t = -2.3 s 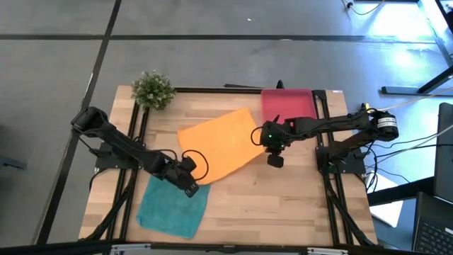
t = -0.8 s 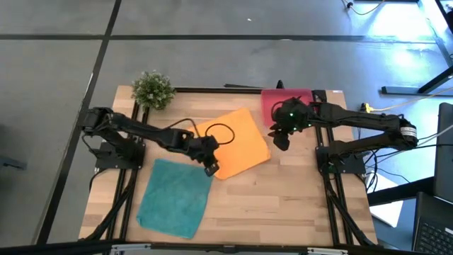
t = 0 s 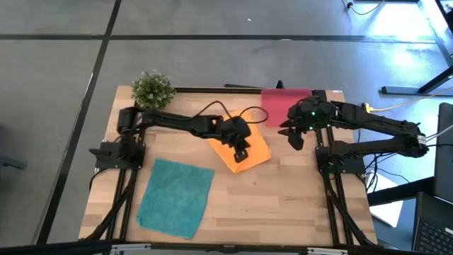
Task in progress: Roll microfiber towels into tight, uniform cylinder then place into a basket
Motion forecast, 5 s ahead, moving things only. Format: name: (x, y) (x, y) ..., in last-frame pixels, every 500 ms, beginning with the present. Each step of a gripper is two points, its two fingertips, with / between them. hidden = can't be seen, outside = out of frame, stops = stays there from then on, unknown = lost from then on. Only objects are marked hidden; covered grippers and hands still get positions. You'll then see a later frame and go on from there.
orange microfiber towel: (239, 140) (245, 140) (245, 140) (246, 140) (245, 140) (245, 141) (246, 142) (243, 150) (243, 153) stops
robot's left gripper: (250, 146)/(250, 146) (266, 146)/(266, 146) (266, 146)/(266, 146) (269, 146)/(269, 147) (271, 141)/(272, 145) (231, 138)/(232, 140) (222, 138)/(223, 141) (219, 159)/(220, 162) (229, 170)/(230, 173) (230, 161)/(230, 164) (231, 155)/(231, 158)
robot's right gripper: (279, 133)/(280, 127) (283, 133)/(285, 127) (283, 133)/(285, 127) (283, 133)/(285, 127) (283, 133)/(285, 127) (282, 145)/(283, 139) (273, 158)/(273, 153) (274, 159)/(276, 154) (273, 153)/(275, 148) (279, 156)/(280, 150) (277, 158)/(277, 151)

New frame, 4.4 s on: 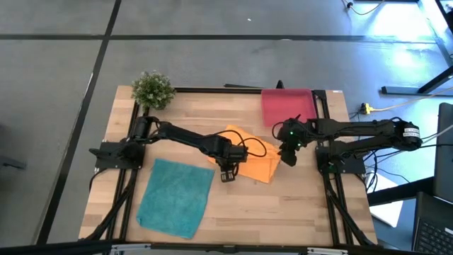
robot's left gripper: (229, 163)/(230, 166) (231, 155)/(231, 158) stops
robot's right gripper: (278, 154)/(280, 149) (278, 158)/(278, 152) (277, 157)/(278, 151) (277, 158)/(278, 152) (277, 161)/(277, 160) (276, 160)/(277, 157) (275, 162)/(276, 157) (273, 161)/(273, 161) (273, 162)/(274, 158) (274, 161)/(274, 161) (286, 161)/(286, 161)

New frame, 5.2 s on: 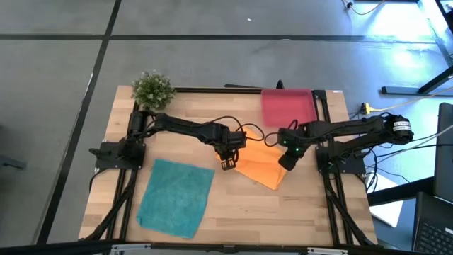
orange microfiber towel: (254, 157) (255, 157) (255, 157) (255, 157) (255, 157) (256, 157) (256, 157) (258, 157) (261, 155) (261, 151) (262, 151)
robot's left gripper: (228, 152)/(229, 154) (228, 140)/(229, 142) (225, 141)/(227, 142) (226, 144)/(227, 145) (227, 145)/(228, 147) (236, 146)/(238, 148) (235, 147)/(235, 147) (243, 143)/(243, 143) (251, 129)/(251, 129) (243, 126)/(243, 126) (246, 126)/(246, 126)
robot's right gripper: (289, 161)/(289, 161) (288, 161)/(288, 161) (288, 160)/(288, 160) (287, 160)/(287, 160) (287, 160)/(287, 160) (287, 159)/(287, 159) (287, 159)/(287, 159) (287, 159)/(287, 159) (286, 158)/(286, 158) (288, 151)/(288, 151) (295, 153)/(295, 152)

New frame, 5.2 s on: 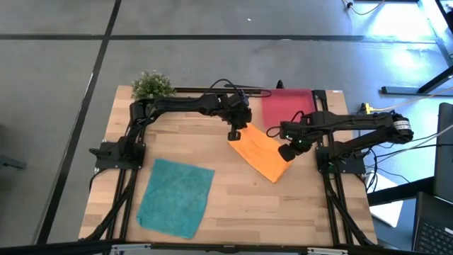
orange microfiber towel: (261, 152) (260, 152) (258, 149) (258, 149) (257, 150) (253, 152) (251, 153) stops
robot's left gripper: (247, 127)/(247, 127) (247, 127)/(247, 127) (246, 120)/(246, 121) (242, 122)/(242, 124) (230, 143)/(230, 144) (221, 160)/(221, 161) (224, 166)/(224, 167) (221, 149)/(221, 150) (218, 142)/(218, 143) stops
robot's right gripper: (295, 154)/(295, 154) (293, 159)/(294, 159) (289, 157)/(294, 155) (282, 157)/(289, 154) (269, 165)/(275, 162) (278, 168)/(283, 164) (275, 166)/(279, 160) (269, 173)/(269, 165) (268, 184)/(268, 175) (269, 182)/(270, 174) (271, 178)/(272, 174)

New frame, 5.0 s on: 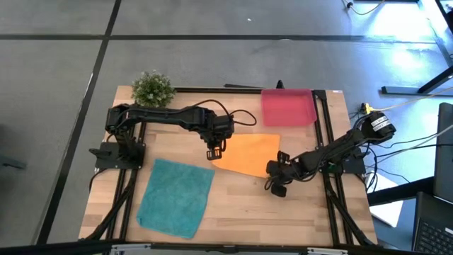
orange microfiber towel: (248, 153) (245, 153) (242, 152) (236, 150) (232, 149) (230, 148) (228, 147) (224, 148) stops
robot's left gripper: (218, 142)/(219, 143) (218, 142)/(219, 144) (218, 142)/(219, 144) (218, 142)/(219, 144) (211, 142)/(211, 143) (202, 149)/(202, 150) (200, 156)/(200, 157) (203, 158)/(203, 159) stops
robot's right gripper: (271, 178)/(272, 174) (269, 175)/(269, 175) (254, 159)/(254, 159) (239, 155)/(239, 155) (226, 152)/(226, 152) (232, 153)/(232, 153) (230, 151)/(230, 151) (221, 149)/(221, 148) (216, 151)/(216, 151) (213, 152)/(213, 152) (214, 154)/(211, 149)

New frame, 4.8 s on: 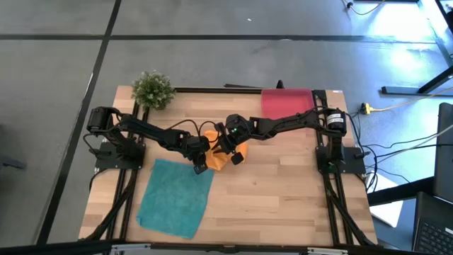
robot's right gripper: (213, 153)/(212, 150) (216, 155)/(213, 149) (235, 165)/(233, 160) (234, 171)/(232, 166) (237, 172)/(235, 167) (236, 159)/(235, 154) (228, 146)/(227, 141) (225, 134)/(225, 129) (236, 146)/(235, 141) (233, 146)/(232, 140) (230, 129)/(230, 124)

